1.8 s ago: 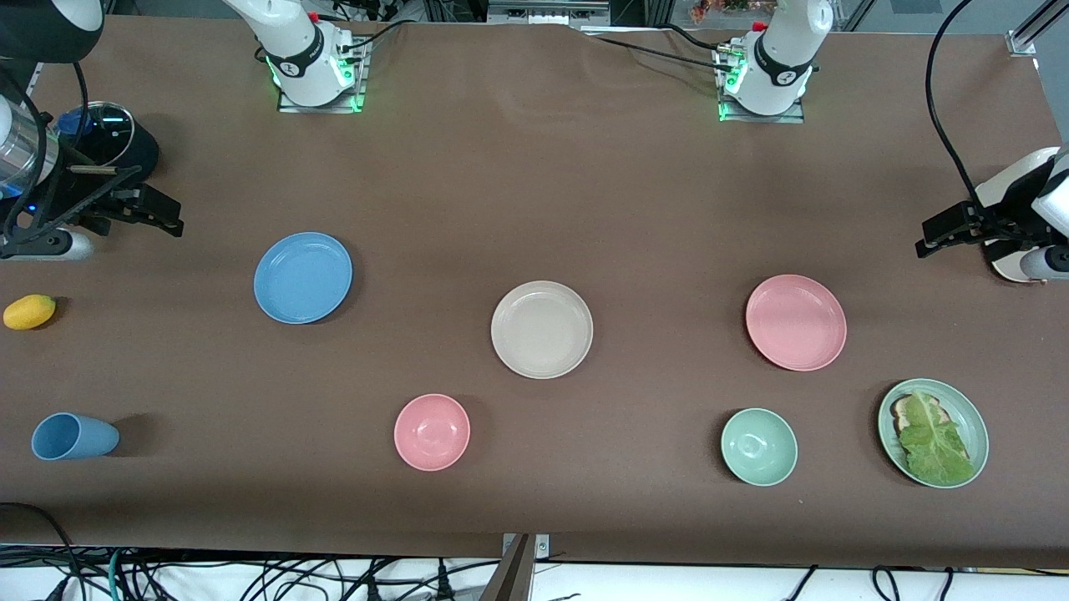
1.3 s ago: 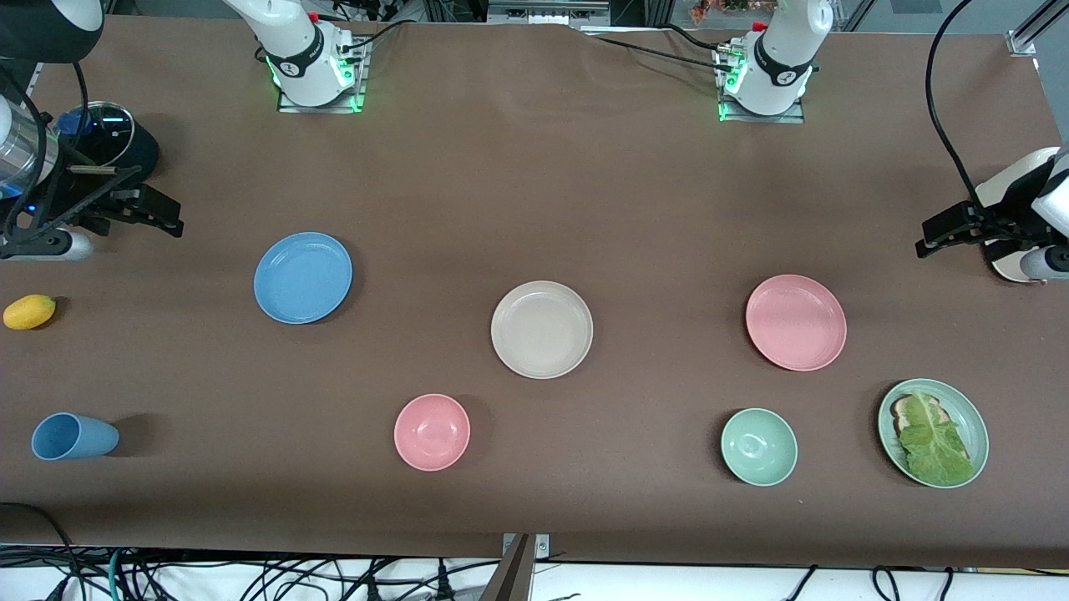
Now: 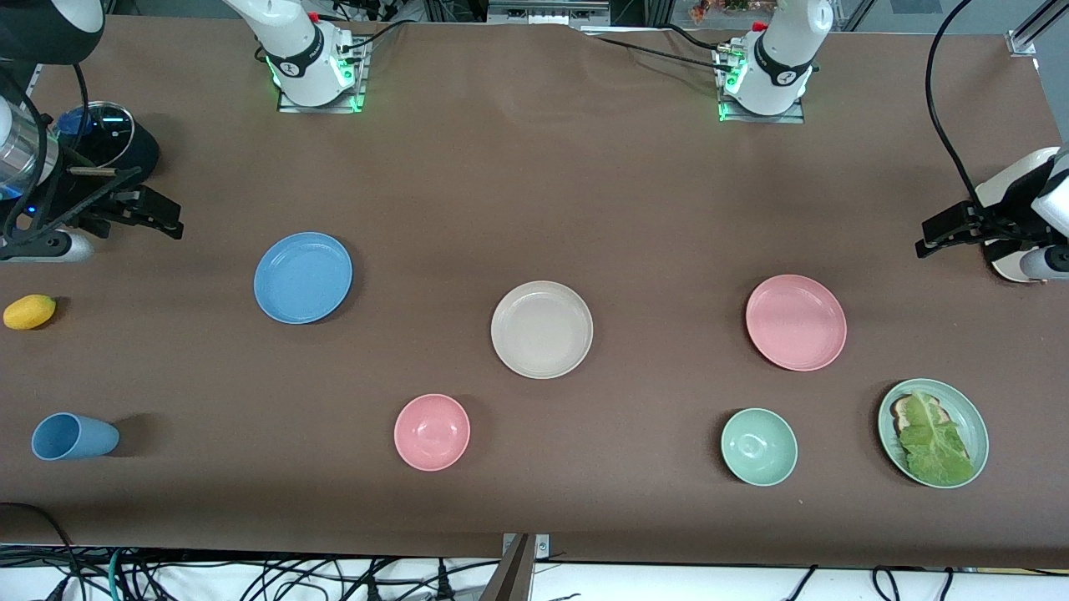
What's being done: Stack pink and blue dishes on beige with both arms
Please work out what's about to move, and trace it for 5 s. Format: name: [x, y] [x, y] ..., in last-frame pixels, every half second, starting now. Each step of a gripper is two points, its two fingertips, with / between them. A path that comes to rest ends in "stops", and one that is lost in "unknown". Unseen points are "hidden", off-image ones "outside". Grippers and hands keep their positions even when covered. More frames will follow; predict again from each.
robot's left gripper: [921, 250]/[985, 253] [920, 250]/[984, 253] [919, 250]/[984, 254] [918, 250]/[983, 253] [917, 250]/[982, 253] [918, 250]/[983, 253] [920, 251]/[984, 253] [886, 274]/[942, 276] [844, 317]/[892, 318] [827, 331]/[872, 332] [826, 323]/[858, 324]
robot's right gripper: [110, 231]/[177, 233] [110, 231]/[177, 233] [110, 232]/[177, 233] [110, 232]/[177, 233] [110, 232]/[177, 234] [105, 240]/[173, 241] [87, 258]/[155, 261] [90, 262]/[157, 265] [118, 263]/[182, 265] [151, 276]/[209, 275] [211, 292]/[260, 289]

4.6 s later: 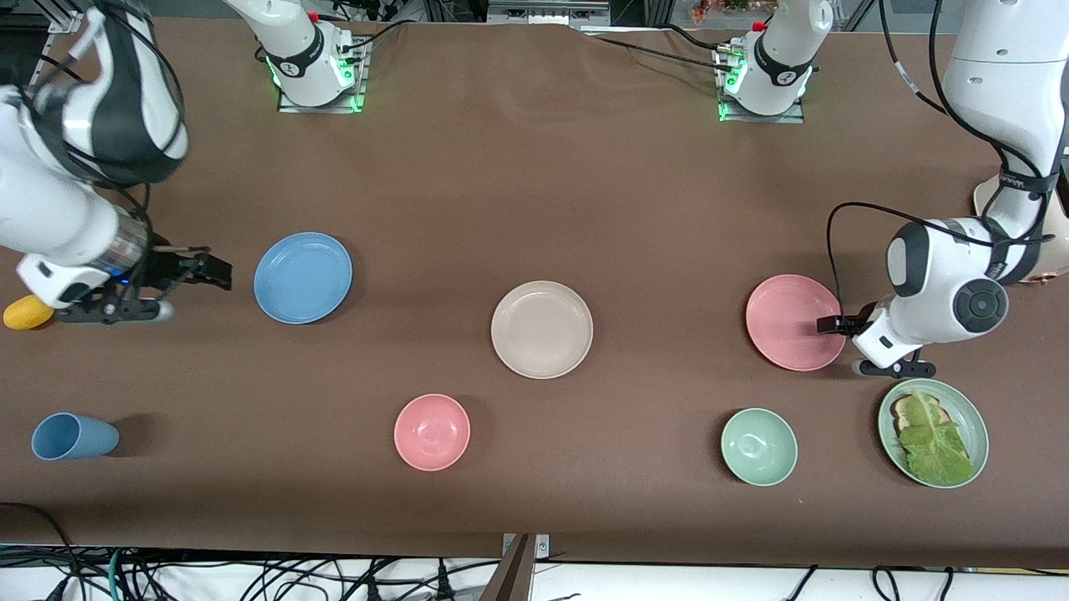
pink plate: [795, 322] [794, 322] [785, 321] [757, 317] [698, 318] [627, 321] [557, 325] [538, 328] [538, 331] hidden hidden
blue plate: [302, 277] [302, 277] [302, 277] [302, 277] [299, 280] [294, 284] [289, 288] [293, 299] [312, 311] [391, 317] [470, 323]
robot's left gripper: [823, 329]/[868, 330] [829, 323]/[854, 323] [838, 320]/[841, 320] [818, 313]/[820, 313] [735, 297]/[738, 297] [630, 295]/[632, 295] [588, 307]/[591, 307] [585, 323]/[600, 320] [622, 343]/[665, 329] [706, 351]/[752, 337] [772, 344]/[824, 342]
robot's right gripper: [171, 286]/[226, 284] [214, 293]/[262, 289] [223, 289]/[267, 285] [230, 288]/[272, 285] [236, 288]/[269, 286] [249, 288]/[261, 287] [241, 287]/[244, 287] [209, 302]/[212, 302] [248, 316]/[250, 316] [366, 304]/[368, 304] [471, 299]/[473, 299]

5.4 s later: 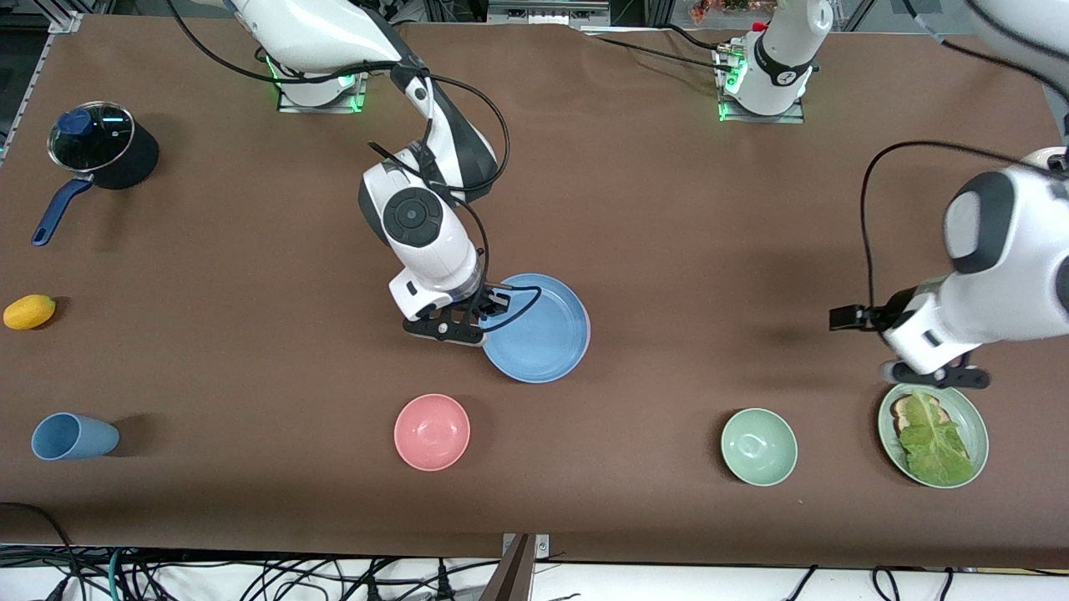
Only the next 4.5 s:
robot's left gripper: [833, 324]/[887, 329] [883, 259]/[944, 261] [897, 232]/[961, 235] [906, 219]/[971, 222] [908, 203]/[975, 206] stops
robot's right gripper: [480, 314]/[482, 315] [487, 316]/[490, 317] [489, 315]/[491, 316] [489, 316]/[492, 317] [483, 316]/[499, 319] [443, 325]/[476, 331] [320, 332]/[374, 341] [246, 285]/[306, 291] [153, 235]/[216, 237] [141, 199]/[206, 199]

